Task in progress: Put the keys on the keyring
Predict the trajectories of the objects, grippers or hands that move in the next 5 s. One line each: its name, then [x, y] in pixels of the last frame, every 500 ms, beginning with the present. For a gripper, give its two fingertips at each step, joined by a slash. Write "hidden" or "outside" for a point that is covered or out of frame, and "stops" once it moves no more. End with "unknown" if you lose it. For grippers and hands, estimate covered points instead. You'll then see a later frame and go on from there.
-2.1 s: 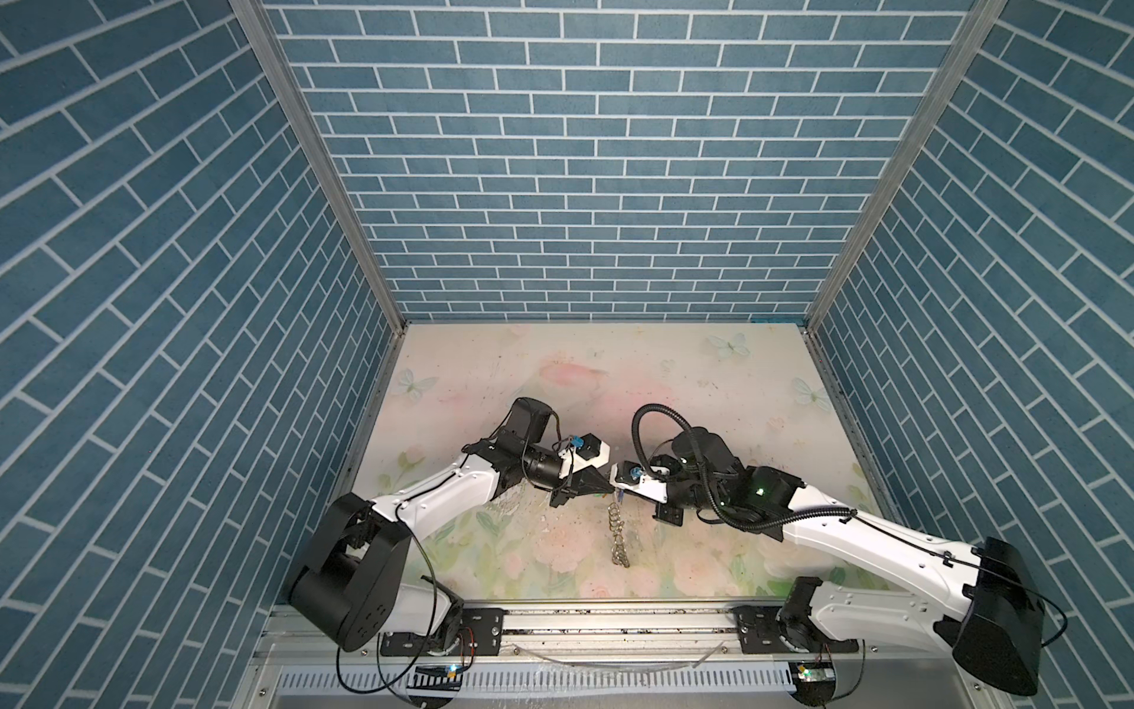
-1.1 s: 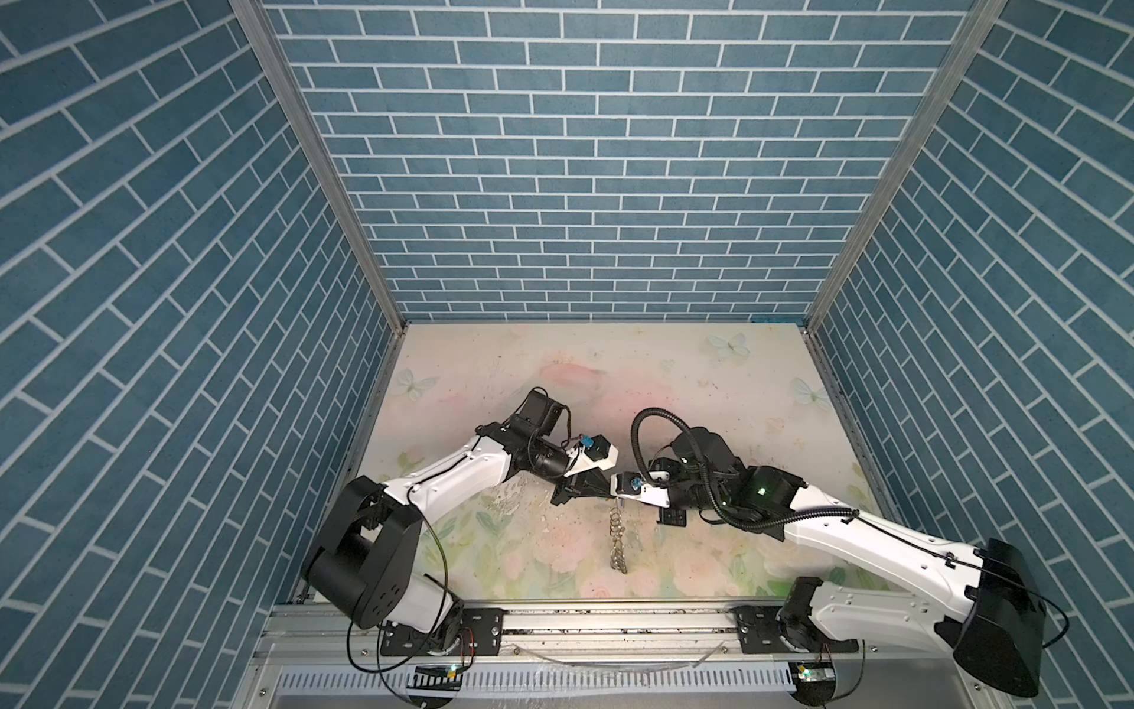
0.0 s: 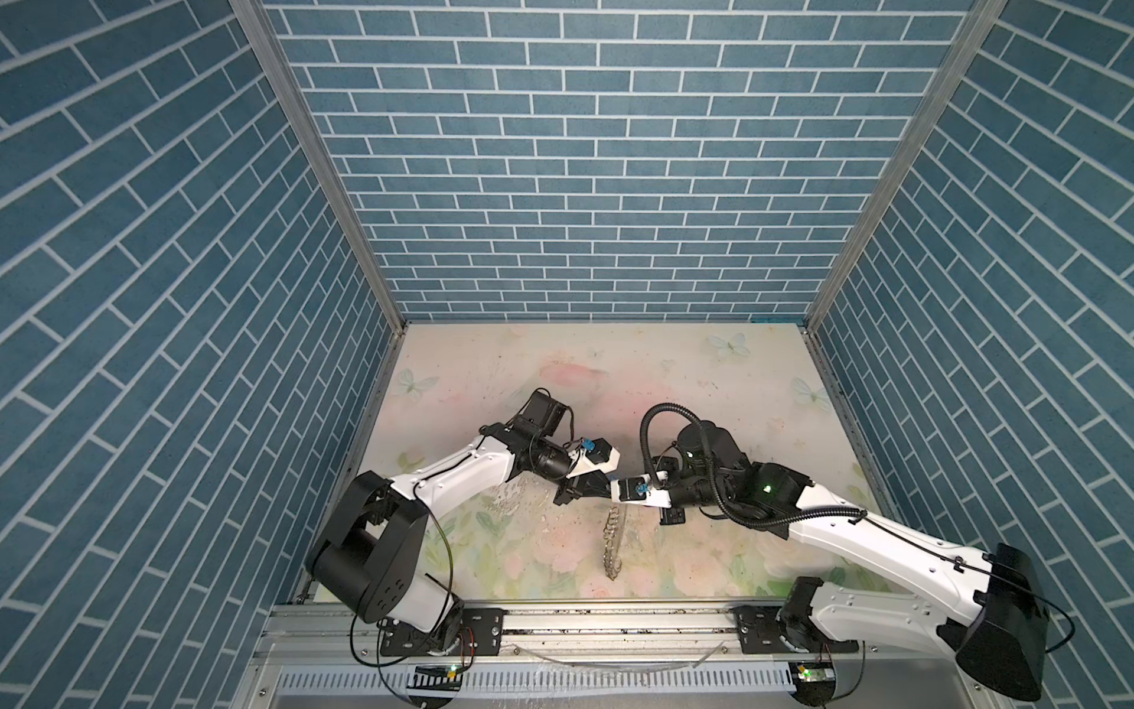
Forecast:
large metal keyring with small rings: [613, 535] [609, 515] [606, 489] [618, 482] stops
blue-headed key: [617, 502] [624, 490] [629, 479] [624, 459] stops
robot's left gripper: [619, 496]/[619, 496] [606, 486]/[606, 486] [609, 460]/[609, 460] stops
robot's right gripper: [620, 493]/[619, 493] [639, 464]/[639, 463] [635, 472]/[635, 472] [631, 454]/[631, 453] [631, 450]/[631, 450] [626, 456]/[627, 456] [628, 455]/[628, 455] [628, 455]/[628, 455] [627, 456]/[627, 456] [628, 450]/[628, 450] [629, 445]/[629, 445]

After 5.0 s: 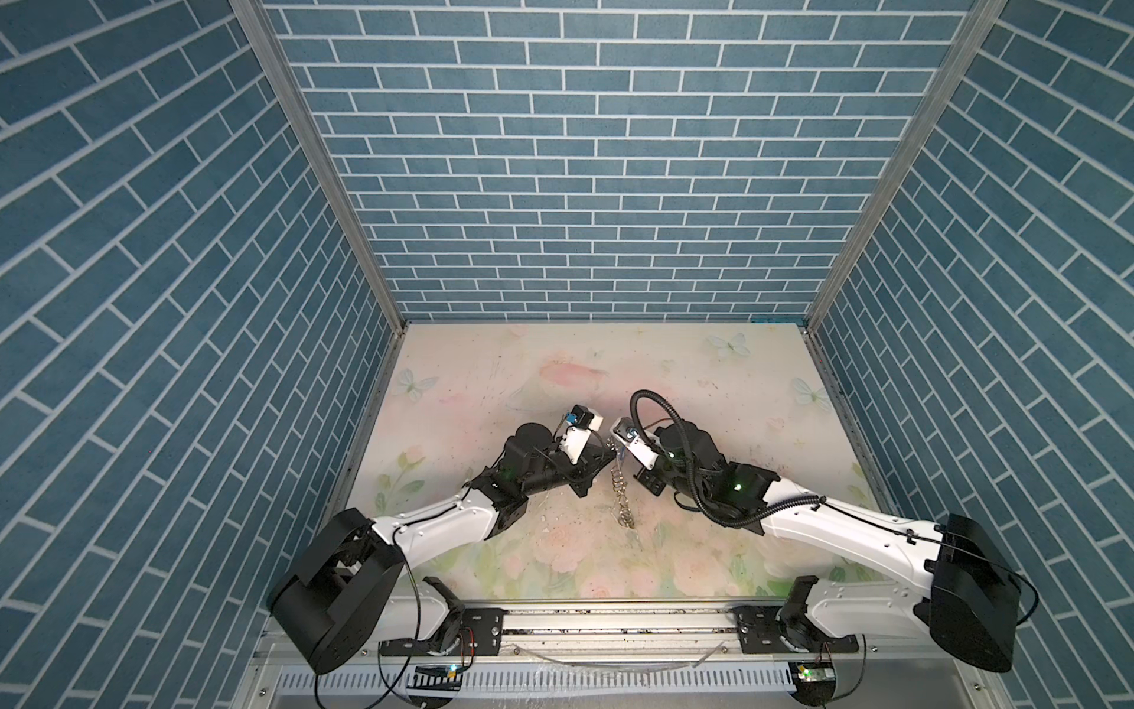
large metal keyring with small rings: [620, 486] [620, 485] [620, 484] [620, 484] [619, 482] [620, 484] [620, 474] [619, 464] [618, 457] [627, 465] [636, 473]
robot's left gripper: [615, 454]/[616, 454] [614, 453]/[614, 453] [614, 453]/[614, 454] [613, 453]/[613, 453] [613, 453]/[613, 453] [615, 452]/[615, 452] [613, 446]/[613, 446] [617, 437]/[617, 437] [618, 434]/[618, 434] [625, 438]/[625, 438] [637, 444]/[637, 444]
robot's right gripper: [629, 445]/[629, 445] [627, 448]/[627, 448] [623, 451]/[623, 451] [625, 452]/[626, 452] [625, 454]/[625, 454] [624, 456]/[624, 456] [622, 453]/[622, 453] [624, 446]/[624, 446] [624, 454]/[631, 444] [664, 428]/[669, 422] [649, 447]/[651, 444]

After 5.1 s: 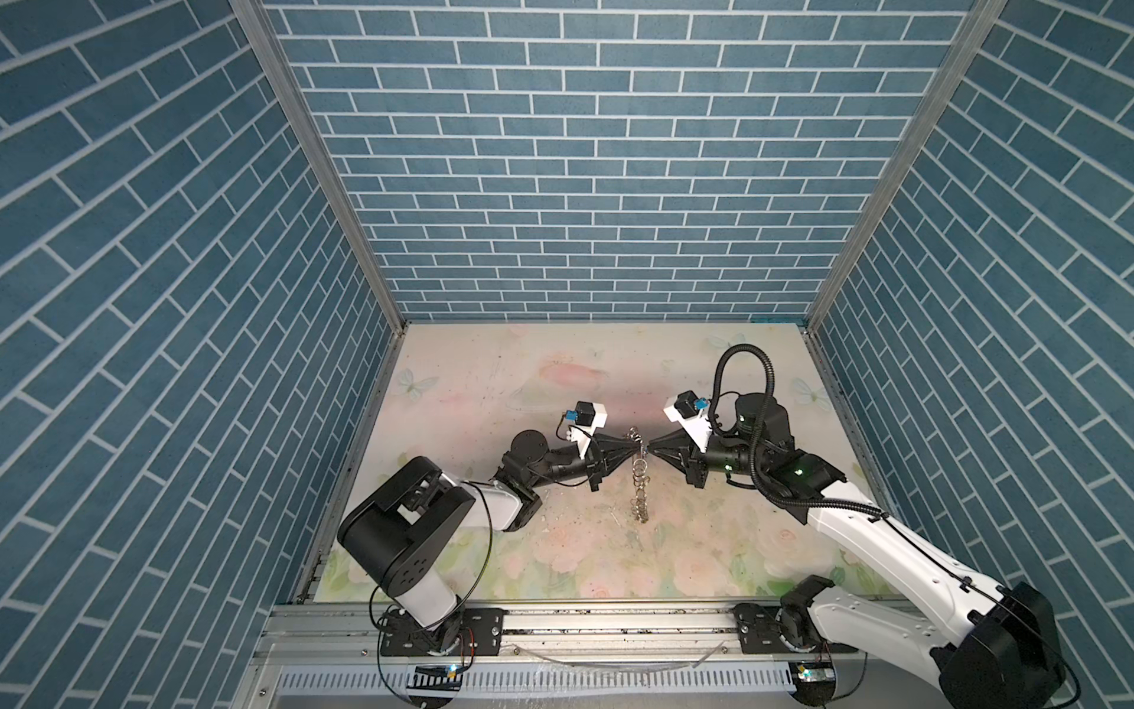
large metal keyring with small rings: [638, 475] [641, 479] [643, 485] [643, 491] [639, 491] [636, 493] [631, 502] [629, 503] [633, 478] stops
blue-headed key: [645, 454] [647, 458] [649, 464] [651, 470] [651, 473] [646, 480] [642, 488] [643, 488] [642, 471] [643, 462] [644, 462]
robot's left gripper: [638, 445]/[638, 446] [641, 449]/[642, 450] [644, 456]/[644, 456] [646, 458]/[646, 458] [629, 446]/[632, 455] [626, 461]/[628, 470] [630, 471]/[630, 475] [633, 471]/[633, 471] [629, 450]/[629, 450] stops
robot's right gripper: [649, 447]/[650, 444] [652, 454]/[654, 448] [650, 457]/[651, 450] [649, 456]/[649, 456] [651, 454]/[651, 454] [639, 472]/[639, 471] [635, 475]/[635, 475] [636, 471]/[637, 469] [649, 464]/[653, 455] [646, 449]/[650, 443] [643, 456]/[644, 456]

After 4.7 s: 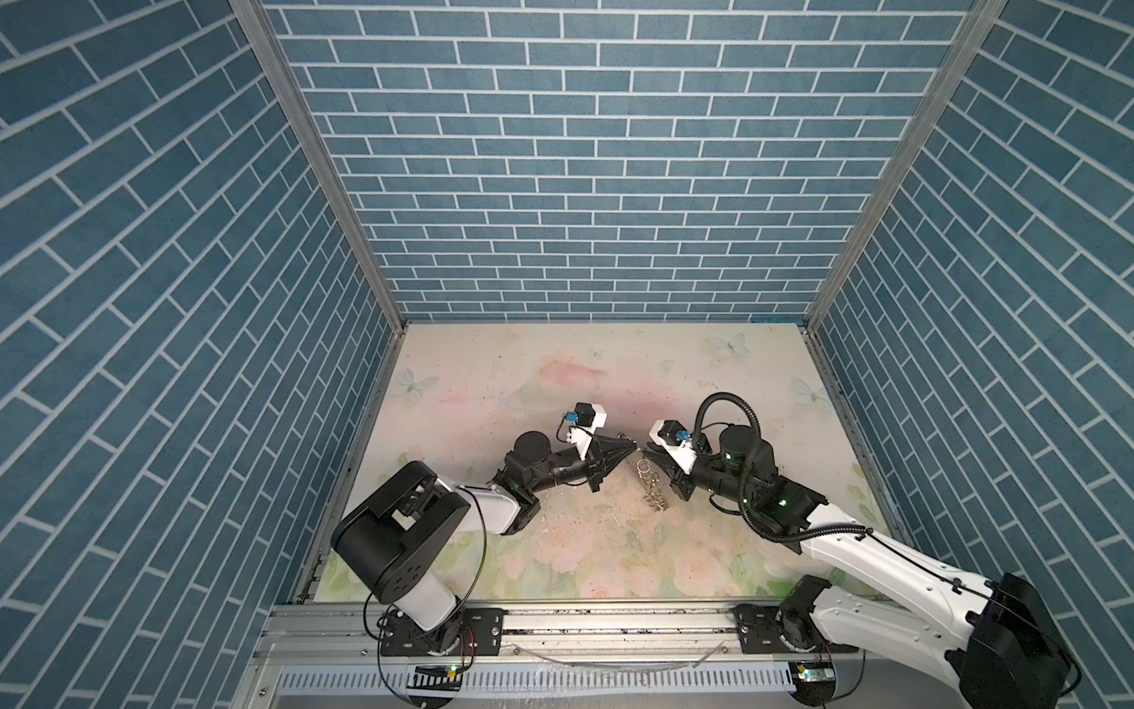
large metal keyring with small rings: [645, 471] [638, 479] [640, 477] [645, 485] [643, 493] [641, 499] [640, 503] [637, 495] [633, 505] [633, 512] [638, 499]
blue-headed key: [645, 461] [643, 463] [644, 467] [649, 476] [649, 480] [649, 485] [649, 487] [646, 482] [643, 489] [641, 493] [643, 482]
robot's left gripper: [635, 446]/[635, 446] [637, 443]/[637, 444] [639, 444]/[639, 444] [646, 455]/[646, 456] [645, 463]/[645, 463] [644, 468]/[644, 468] [645, 473]/[645, 473] [623, 457]/[625, 469] [624, 470]/[625, 480] [630, 480]/[630, 481] [632, 473]/[632, 473]
robot's right gripper: [644, 452]/[647, 446] [642, 455]/[642, 455] [643, 461]/[649, 452] [654, 458]/[657, 450] [650, 470]/[652, 461] [651, 471]/[652, 464] [649, 473]/[649, 473] [645, 466]/[645, 466] [637, 474]/[637, 474] [634, 480]/[635, 480] [643, 463]/[645, 456]

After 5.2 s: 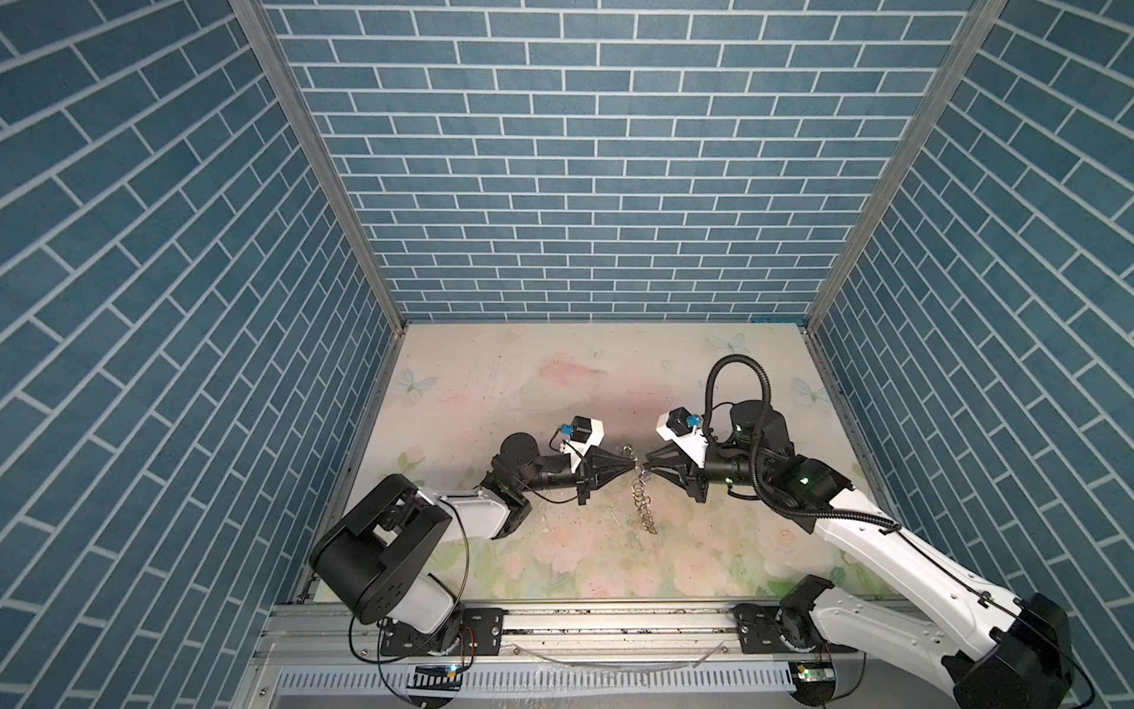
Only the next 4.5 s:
large metal keyring with small rings: [640, 491] [641, 493] [639, 495] [635, 497] [639, 502] [639, 504] [640, 513] [641, 515] [644, 500] [645, 495]
blue-headed key: [645, 475] [645, 473] [647, 479] [647, 485] [649, 491] [646, 492] [645, 499] [646, 501] [650, 490] [650, 483]
robot's left gripper: [634, 465]/[634, 465] [636, 465]/[636, 465] [638, 465]/[638, 465] [638, 465]/[638, 466] [641, 473]/[641, 473] [641, 474]/[641, 479] [639, 483]/[639, 489] [638, 486]/[638, 487] [640, 473]/[640, 473] [638, 468]/[638, 469]
robot's right gripper: [645, 465]/[647, 458] [650, 463]/[651, 459] [643, 470]/[643, 466] [649, 473]/[651, 464] [646, 472]/[648, 466] [647, 476]/[647, 475] [643, 484]/[643, 483] [643, 484]/[644, 479] [655, 464]/[657, 455] [651, 473]/[652, 466]

